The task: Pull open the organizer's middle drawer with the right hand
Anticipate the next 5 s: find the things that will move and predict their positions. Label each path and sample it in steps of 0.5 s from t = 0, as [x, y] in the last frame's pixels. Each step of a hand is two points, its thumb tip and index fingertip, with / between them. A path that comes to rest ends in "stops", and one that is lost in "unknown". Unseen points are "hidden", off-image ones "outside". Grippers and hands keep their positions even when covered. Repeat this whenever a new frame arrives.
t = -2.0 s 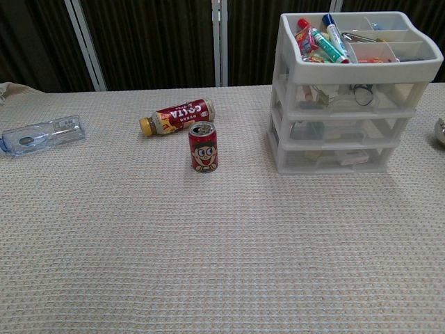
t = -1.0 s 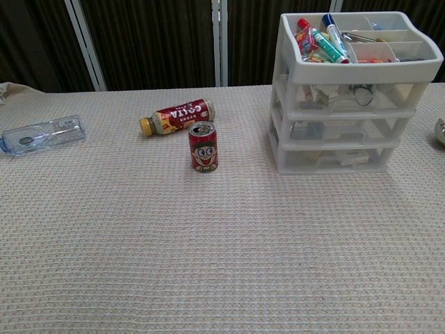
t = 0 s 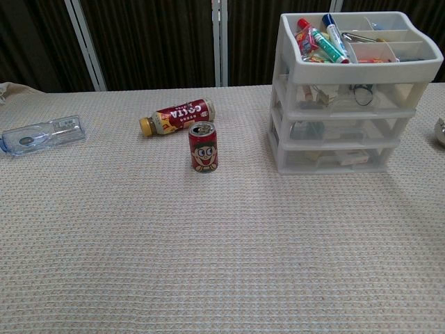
right robot hand: outside [399, 145]/[388, 88] [361, 146]/[357, 101] [339, 154]/[339, 112] [332, 149]/[334, 111] [328, 140]/[329, 108] [326, 129]/[325, 106] [325, 131]/[324, 108] [331, 134]/[331, 110] [340, 133]/[344, 108] [333, 132]/[336, 110]

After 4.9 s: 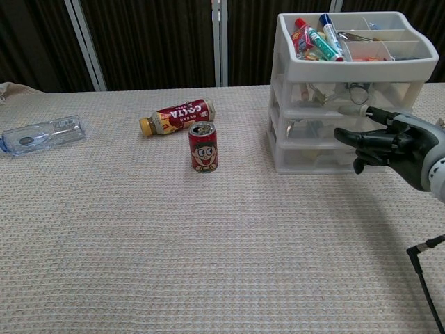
clear plastic drawer: [346, 90] [346, 93] [352, 98] [358, 105] [359, 106] [359, 106] [359, 106] [359, 106] [359, 106] [362, 111] [365, 117]
white pouch with black cord: [350, 86] [350, 88] [353, 95] [358, 103] [359, 104] [359, 104] [359, 104] [359, 104] [359, 104] [361, 109] [367, 116]
white ball: [381, 83] [389, 91] [392, 96] [397, 103] [398, 104] [397, 104] [396, 102] [398, 104] [398, 103] [396, 104] [406, 111]
right robot hand: [335, 132]/[339, 110] [324, 129]/[327, 111] [330, 137]/[329, 116] [341, 149]/[338, 122] [356, 160]/[361, 120] [378, 154]/[385, 97] [416, 126]/[410, 73] [407, 121]/[398, 77] [393, 134]/[385, 99] [396, 131]/[389, 119] [409, 135]/[402, 123]

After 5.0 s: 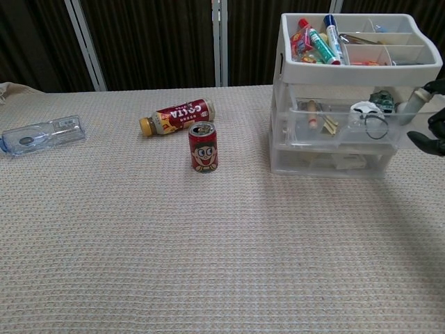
clear plastic drawer: [365, 116] [368, 123] stops
white pouch with black cord: [366, 115] [369, 125] [369, 129] [369, 129] [369, 130] [369, 130] [368, 131] [363, 130] [358, 127] [361, 118] [385, 83]
white ball: [405, 111] [411, 120] [415, 126] [422, 137] [429, 148] [430, 152] stops
right robot hand: [408, 134]/[402, 122] [414, 149]/[405, 136] [413, 163]/[402, 123] [415, 159]/[404, 82] [406, 125]/[398, 62] [386, 112]/[376, 72] [376, 131]/[367, 94] [367, 140]/[361, 110] [359, 135]/[356, 115] [360, 121]/[358, 106] [383, 86]/[381, 70]

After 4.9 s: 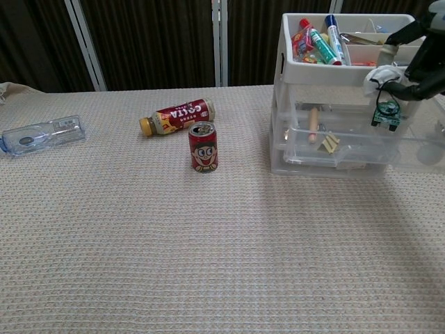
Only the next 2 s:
robot's right hand: [424, 82] outside outside outside outside

